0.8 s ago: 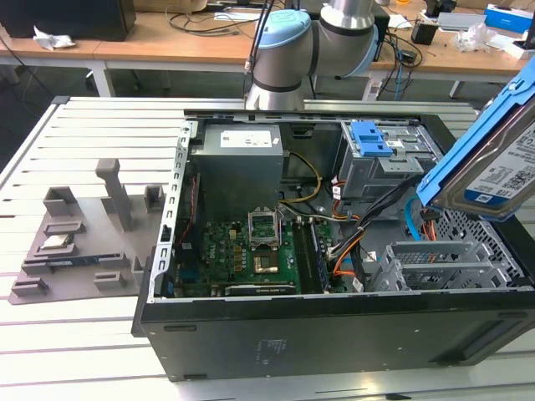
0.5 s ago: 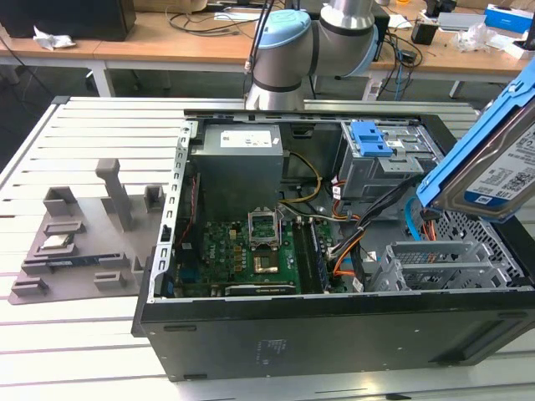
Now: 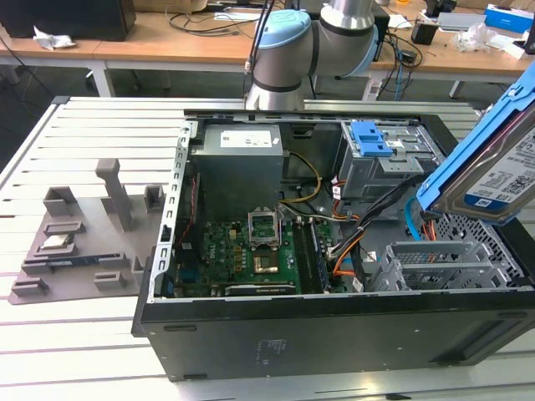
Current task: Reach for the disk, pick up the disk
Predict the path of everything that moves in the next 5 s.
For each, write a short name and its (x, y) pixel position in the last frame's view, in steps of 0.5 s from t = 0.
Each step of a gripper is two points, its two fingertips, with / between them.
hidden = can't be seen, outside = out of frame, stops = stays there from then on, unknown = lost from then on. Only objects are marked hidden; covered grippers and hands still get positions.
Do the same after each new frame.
hard disk in blue caddy: (507, 150) (507, 152) (507, 155) (508, 157) (508, 160) (508, 163) (507, 166) (505, 172) (501, 180) (498, 185) (496, 189)
black robot gripper: outside outside outside outside outside outside (533, 165)/(522, 146) (530, 170)/(519, 151) (524, 180)/(512, 160) (519, 186)/(508, 167) (516, 190)/(505, 171)

